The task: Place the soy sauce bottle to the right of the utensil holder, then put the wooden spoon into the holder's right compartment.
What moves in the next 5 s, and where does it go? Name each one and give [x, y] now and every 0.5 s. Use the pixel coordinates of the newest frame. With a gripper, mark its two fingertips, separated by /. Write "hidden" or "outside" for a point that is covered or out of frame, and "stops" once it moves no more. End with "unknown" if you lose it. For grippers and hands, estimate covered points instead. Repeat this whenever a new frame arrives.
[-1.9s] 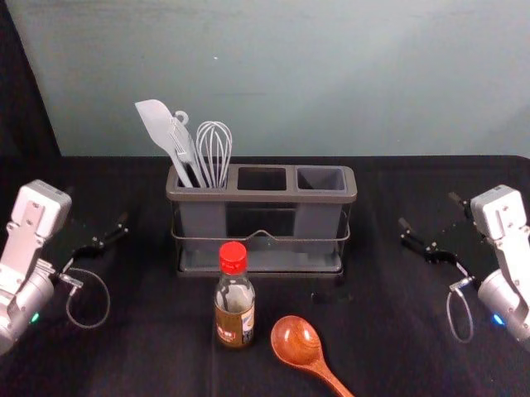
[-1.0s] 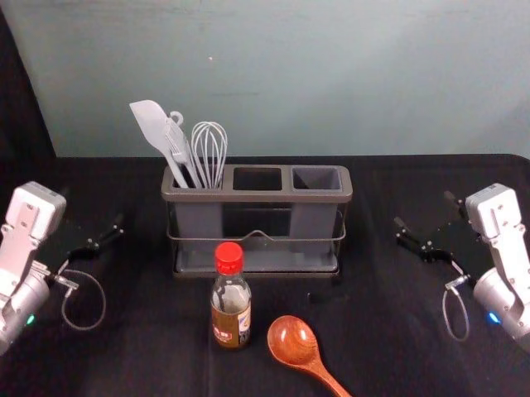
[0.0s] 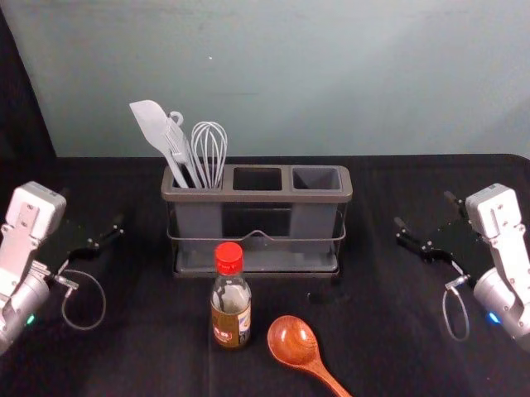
robot's right gripper: [402, 222]/[449, 197] [402, 222]/[449, 197] [402, 222]/[449, 197] [415, 211]/[466, 180] [426, 253]/[477, 219] [361, 319]/[392, 265] [305, 335]/[328, 278] [266, 326]/[289, 269] [235, 298]/[259, 245] [212, 287]/[237, 236] [209, 285]/[234, 234]

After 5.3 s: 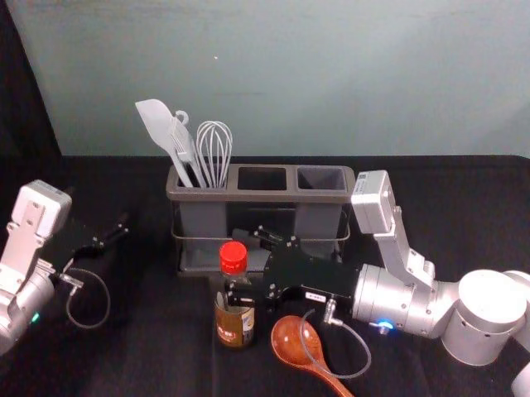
soy sauce bottle with red cap: [234, 299] [234, 299] [236, 296] [283, 295] [345, 288] [400, 260] [401, 230] [387, 220] [381, 215] [380, 220] [379, 223]
robot's right gripper: [210, 282]/[232, 236] [216, 269]/[227, 247] [218, 267]/[228, 246] [253, 255]/[264, 233] [343, 262]/[355, 243] [406, 225]/[421, 210] [391, 192]/[406, 181] [378, 180]/[393, 169] [377, 179]/[392, 169] [372, 182]/[396, 165] [366, 188]/[404, 161]

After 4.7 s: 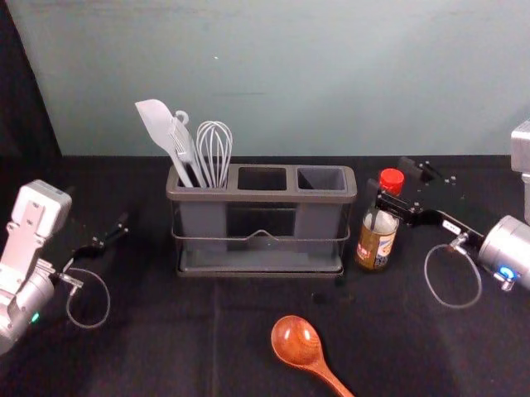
robot's right gripper: [369, 184]/[399, 163] [366, 188]/[404, 161] [371, 186]/[409, 159] [381, 188]/[420, 157] [364, 233]/[394, 188] [322, 316]/[347, 262] [316, 368]/[341, 317] [308, 370]/[334, 324] [287, 358]/[315, 317] [285, 360]/[314, 321] [282, 364]/[311, 325]

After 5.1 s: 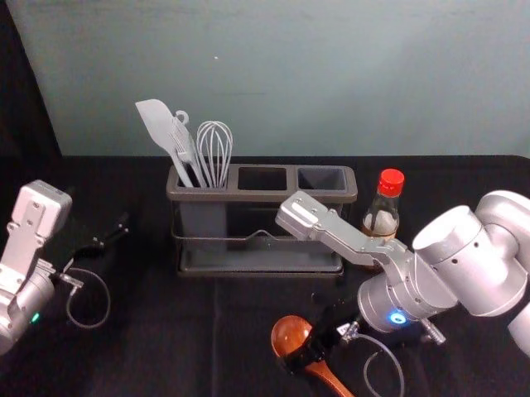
wooden spoon: [313, 361] [313, 361] [313, 361] [312, 361] [313, 360] [314, 359] [313, 338] [313, 315] [315, 285] [317, 236] [320, 164]
robot's right gripper: [282, 365]/[310, 325] [280, 365]/[307, 323] [277, 365]/[303, 321] [275, 366]/[300, 321] [276, 365]/[300, 322] [277, 362]/[299, 325] [277, 341]/[300, 302] [275, 306]/[300, 267] [276, 270]/[305, 228] [277, 223]/[308, 176] [288, 141]/[322, 95]

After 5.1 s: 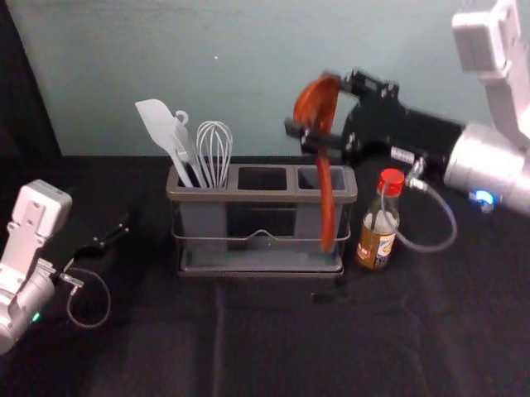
wooden spoon: [320, 148] [323, 83] [315, 75] [314, 91] [320, 113] [324, 139] [324, 157] [321, 163] [318, 169] [312, 172] [305, 171]
robot's right gripper: [288, 124]/[321, 79] [292, 53]/[328, 14] [284, 48]/[319, 13] [282, 62]/[316, 28] [290, 87]/[322, 52] [296, 119]/[327, 83] [306, 139]/[336, 104] [300, 154]/[329, 120] [299, 160]/[328, 127] [298, 162]/[331, 124] [306, 168]/[346, 131]

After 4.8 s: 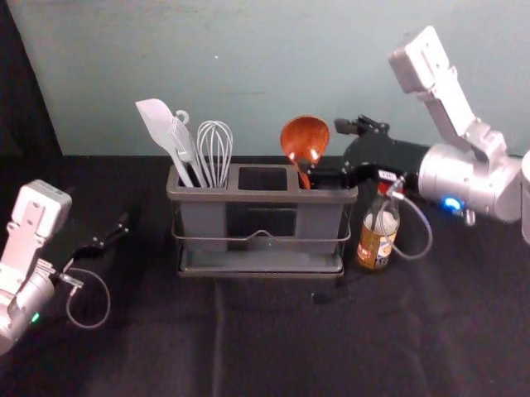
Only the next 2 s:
robot's right gripper: [299, 164]/[335, 126] [318, 179]/[364, 144] [327, 214]/[378, 185] [334, 233]/[386, 209] [338, 233]/[392, 210]

